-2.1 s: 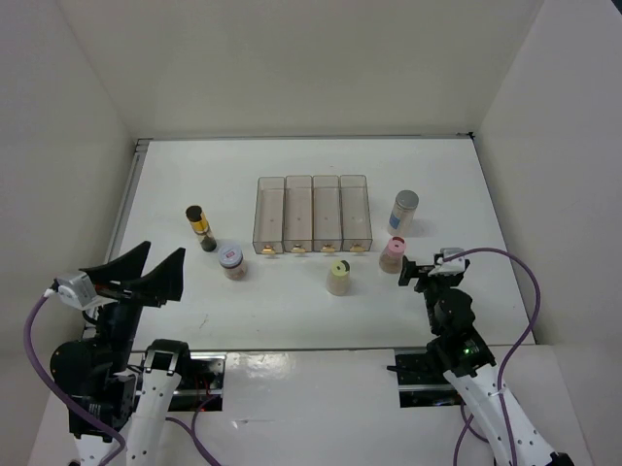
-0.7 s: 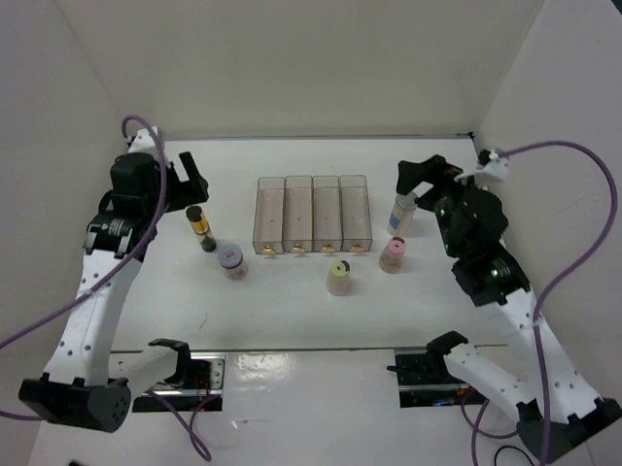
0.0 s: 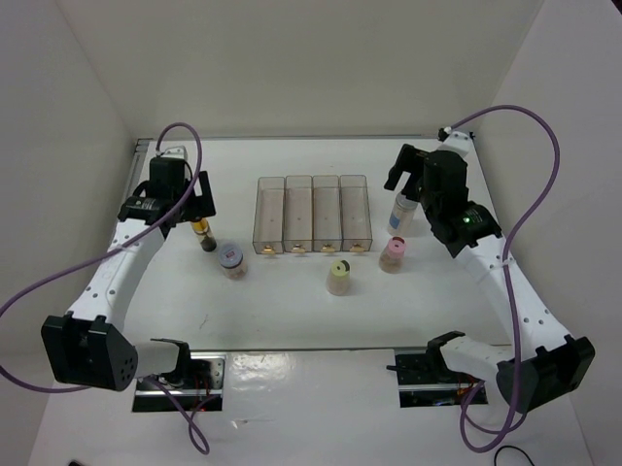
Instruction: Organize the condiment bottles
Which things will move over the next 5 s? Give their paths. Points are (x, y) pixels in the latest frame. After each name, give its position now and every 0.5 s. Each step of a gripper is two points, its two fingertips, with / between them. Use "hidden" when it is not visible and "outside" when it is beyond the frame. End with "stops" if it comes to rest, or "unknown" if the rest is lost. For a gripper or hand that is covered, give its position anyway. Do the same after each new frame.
gold-banded bottle with black cap: (201, 228) (201, 228) (201, 228) (201, 229) (202, 217) (219, 187) (259, 183) (263, 190) (267, 195) stops
robot's left gripper: (174, 213)/(208, 207) (171, 215)/(204, 208) (179, 218)/(207, 213) (187, 219)/(203, 216) (189, 214)/(206, 212) (206, 165)/(223, 164) (251, 170)/(267, 172) (255, 175)/(271, 178) (260, 184)/(275, 186) (261, 187)/(277, 189) (253, 186)/(284, 190)
robot's right gripper: (393, 170)/(428, 181) (392, 174)/(427, 184) (392, 178)/(426, 188) (391, 180)/(426, 189) (391, 181)/(425, 191) (388, 183)/(422, 192) (384, 187)/(418, 195) stops

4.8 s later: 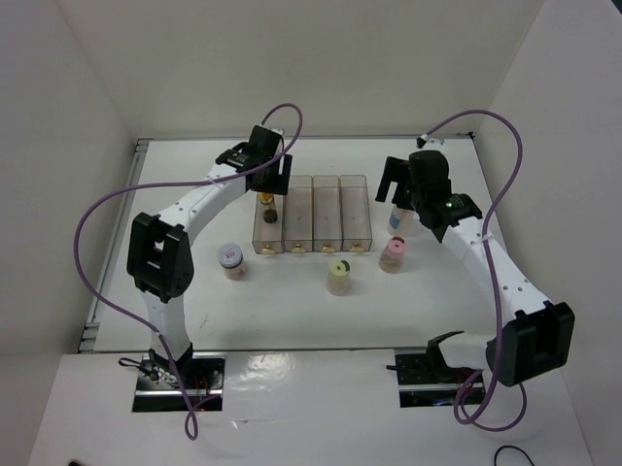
short jar with white lid: (232, 261) (232, 261) (232, 261) (232, 261) (232, 261) (232, 261) (232, 263) (238, 250) (262, 227) (288, 212) (294, 216)
robot's left gripper: (255, 186)/(283, 190) (242, 166)/(277, 168) (220, 235)/(254, 227) (210, 250)/(243, 241) (213, 259)/(243, 250) (217, 259)/(242, 252) (217, 261)/(240, 254) (223, 249)/(247, 245) (252, 210)/(277, 211) (276, 204)/(300, 207) (285, 206)/(308, 209)

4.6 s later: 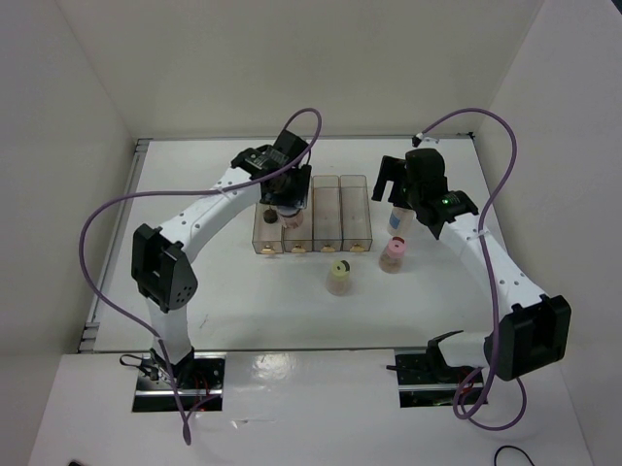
short jar with white lid: (291, 211) (295, 216) (298, 221) stops
spice bottle with yellow cap: (338, 278) (338, 278) (338, 278) (338, 278) (338, 278) (338, 278) (338, 278) (338, 278) (338, 276) (331, 245) (336, 204)
robot's left gripper: (278, 203)/(302, 206) (285, 207)/(308, 210) (288, 214)/(310, 218) (288, 214)/(310, 217) (285, 210)/(313, 215) (290, 176)/(323, 181) (236, 127)/(276, 125) (207, 151)/(249, 151) (185, 185)/(225, 182) (177, 207)/(214, 200) (171, 207)/(207, 199)
robot's right gripper: (376, 189)/(409, 195) (374, 189)/(407, 195) (369, 194)/(402, 199) (355, 208)/(387, 210) (347, 219)/(379, 219) (328, 235)/(359, 230) (321, 262)/(353, 255) (324, 268)/(355, 260) (330, 266)/(347, 262) (322, 246)/(340, 242) (334, 187)/(352, 185)

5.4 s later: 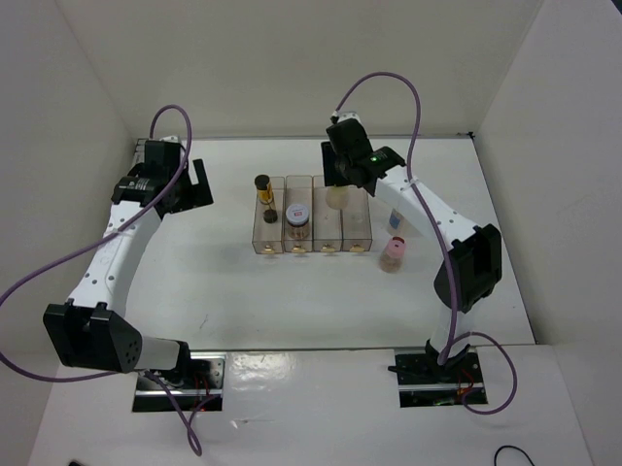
spice bottle with yellow cap: (337, 191) (332, 193) (328, 199) stops
spice bottle with pink cap: (393, 255) (393, 255) (393, 255) (393, 255) (393, 255) (393, 255) (393, 255) (393, 255) (393, 251) (364, 212) (333, 213)
robot's left gripper: (172, 207)/(206, 199) (174, 207)/(209, 200) (176, 208)/(210, 201) (177, 209)/(211, 202) (178, 208)/(212, 201) (182, 209)/(216, 201) (187, 210)/(220, 203) stops
robot's right gripper: (330, 177)/(347, 175) (324, 180)/(341, 178) (319, 186)/(335, 184) (319, 189)/(335, 187) (316, 182)/(347, 179) (370, 190)/(406, 197) (380, 241)/(414, 251) (381, 245)/(409, 252) (387, 244)/(405, 249) (367, 204)/(386, 208) (327, 211)/(345, 211)

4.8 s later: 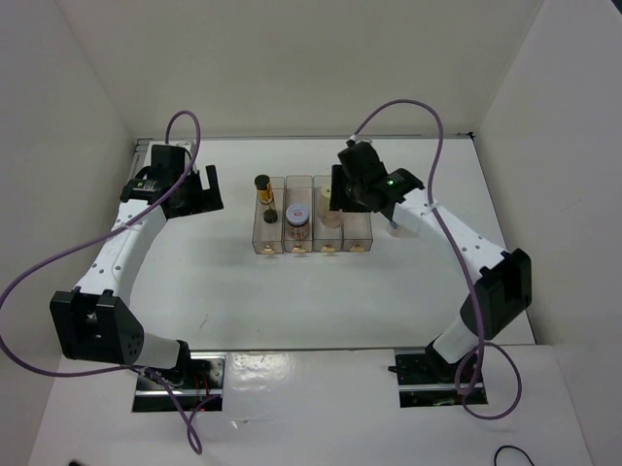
spice bottle with pink cap: (334, 212) (332, 215) (330, 218) (326, 223) stops
robot's right gripper: (332, 204)/(351, 205) (325, 209)/(343, 209) (323, 214)/(341, 213) (319, 219)/(337, 217) (316, 222)/(340, 218) (324, 185)/(359, 182) (404, 184)/(438, 191) (396, 192)/(429, 199) (391, 196)/(423, 203) (393, 202)/(419, 208) (395, 203)/(417, 207)

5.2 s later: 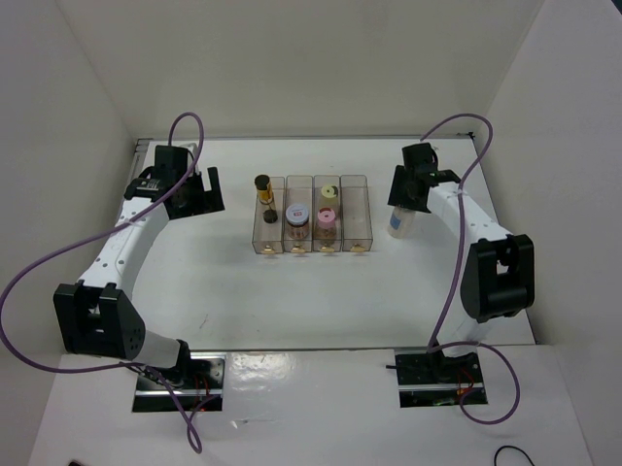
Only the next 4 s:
silver-capped bottle with blue label: (402, 215) (393, 179) (364, 182) (359, 193) (355, 199) stops
robot's right gripper: (396, 203)/(418, 208) (386, 170)/(410, 174) (353, 174)/(377, 175) (350, 183)/(373, 183) (347, 193)/(368, 192) (344, 193)/(366, 192) (341, 194)/(372, 193) (346, 159)/(381, 160) (364, 196)/(398, 202)

